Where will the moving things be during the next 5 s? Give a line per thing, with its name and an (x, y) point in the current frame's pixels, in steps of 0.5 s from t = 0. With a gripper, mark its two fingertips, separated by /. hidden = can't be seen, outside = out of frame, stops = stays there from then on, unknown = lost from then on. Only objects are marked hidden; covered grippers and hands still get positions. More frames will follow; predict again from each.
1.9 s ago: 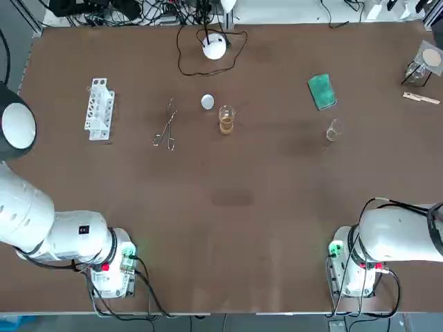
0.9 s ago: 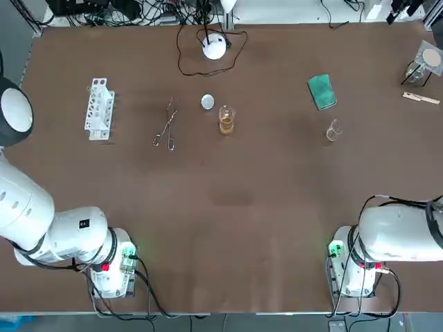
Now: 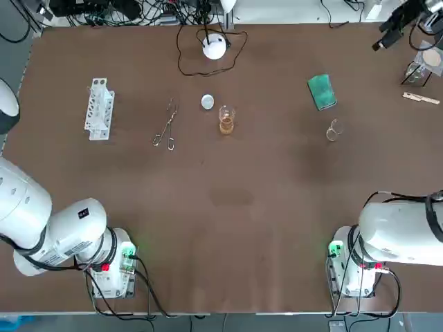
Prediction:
left gripper: (52, 17)/(55, 6) (56, 41)/(59, 28) (60, 65)/(64, 50) (67, 89)/(73, 71) (79, 95)/(84, 76) (90, 102)/(94, 82) (93, 103)/(96, 86) (95, 102)/(98, 89) (97, 102)/(99, 92) stops
right gripper: (380, 30)/(374, 49) (366, 65)/(365, 86) (355, 97)/(359, 118) (355, 111)/(361, 133) (350, 119)/(356, 141) (343, 120)/(349, 142) (338, 121)/(344, 143) (335, 122)/(340, 144) (332, 122)/(336, 146) (327, 125)/(334, 146) (325, 126)/(332, 147)

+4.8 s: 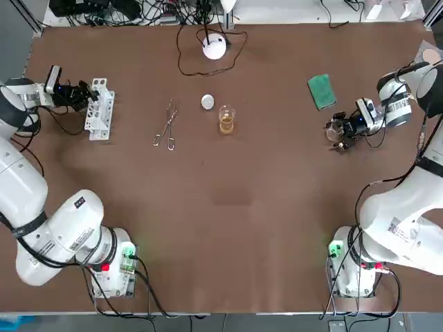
glass test tube: (94, 100) (95, 98) (93, 94) (93, 93) (93, 89) (93, 88) (93, 90) (93, 88) (92, 85) (92, 80) (101, 68)
small clear glass beaker: (334, 130) (334, 130) (334, 130) (334, 130) (334, 130) (334, 130) (334, 128) (333, 126) (329, 119) (323, 111) (310, 102)
left gripper: (97, 99)/(98, 93) (98, 98)/(99, 92) (95, 93)/(96, 88) (96, 92)/(97, 86) (94, 89)/(96, 83) (95, 87)/(96, 82) (94, 89)/(96, 83) (94, 87)/(95, 82) (92, 85)/(93, 79) (92, 80)/(94, 74) (101, 66)/(102, 60)
right gripper: (325, 126)/(332, 147) (324, 127)/(331, 147) (322, 126)/(329, 147) (322, 126)/(329, 146) (322, 126)/(329, 145) (322, 127)/(328, 143) (323, 128)/(328, 141) (325, 126)/(328, 138) (320, 120)/(324, 131) (314, 113)/(318, 124) (301, 106)/(305, 116)

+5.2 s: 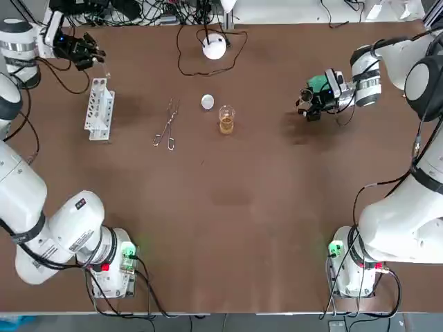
glass test tube: (104, 63) (126, 62) (148, 65) (169, 71) (190, 81) (200, 93) (203, 97) (205, 98) (206, 100) (207, 106) (206, 107)
small clear glass beaker: (305, 99) (294, 108) (283, 114) (272, 120) (264, 123) stops
left gripper: (104, 60)/(105, 54) (128, 60)/(130, 54) (152, 64)/(154, 58) (175, 70)/(177, 65) (197, 80)/(199, 75) (206, 93)/(207, 89) (209, 98)/(209, 93) (212, 101)/(212, 95) (214, 103)/(214, 98) (215, 110)/(215, 104) (214, 111)/(214, 105)
right gripper: (296, 103)/(299, 113) (286, 111)/(288, 120) (275, 115)/(276, 125) (264, 121)/(265, 132) (256, 123)/(258, 133) stops

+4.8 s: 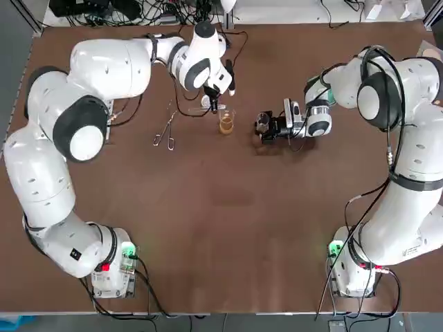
glass test tube: (207, 108) (204, 104) (205, 105) (206, 106) (206, 106) (206, 107) (206, 107) (206, 107) (204, 102) (186, 78) (159, 55)
left gripper: (215, 113)/(215, 107) (213, 109)/(213, 103) (213, 111)/(213, 104) (213, 112)/(215, 105) (213, 112)/(215, 106) (214, 112)/(216, 107) (214, 114)/(217, 108) (214, 113)/(217, 107) (211, 108)/(214, 102) (194, 82)/(195, 76) (169, 57)/(170, 51)

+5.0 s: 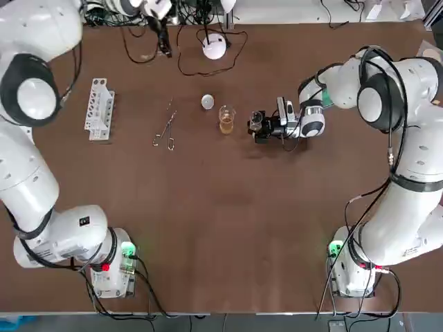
glass test tube: (159, 55) (123, 51) (100, 57) (91, 67) (91, 75) (87, 76) (88, 76) (90, 80) (89, 82) stops
small clear glass beaker: (256, 122) (246, 108) (237, 104) (230, 106) (226, 108) (223, 111) stops
left gripper: (169, 57)/(170, 51) (132, 50)/(133, 45) (105, 56)/(108, 49) (93, 66)/(96, 58) (91, 74)/(93, 67) (85, 73)/(87, 66) (86, 74)/(88, 67) (88, 78)/(90, 71) (87, 81)/(89, 74) (88, 82)/(89, 75) (89, 84)/(90, 77)
right gripper: (248, 123)/(249, 133) (238, 110)/(239, 119) (229, 106)/(229, 115) (221, 109)/(222, 116) (217, 112)/(216, 116) (213, 114)/(212, 118) (212, 116)/(211, 120) (212, 116)/(210, 120) (212, 113)/(210, 118) stops

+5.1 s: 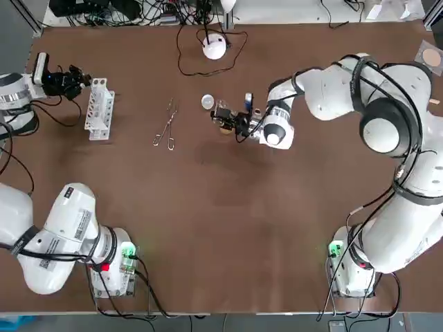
glass test tube: (90, 86) (92, 89) (92, 91) (93, 93) (93, 95) (94, 96) stops
left gripper: (89, 84)/(91, 77) (93, 87)/(94, 81) (93, 89)/(95, 82) (94, 91)/(96, 85) (94, 93)/(96, 86) (95, 94)/(97, 88) (96, 95)/(98, 89) stops
right gripper: (214, 110)/(211, 116) (215, 107)/(211, 113) (215, 105)/(211, 112) (217, 102)/(212, 110) (220, 99)/(214, 109) (220, 97)/(214, 108) (221, 96)/(214, 108) (222, 95)/(214, 108) (222, 93)/(214, 108) stops

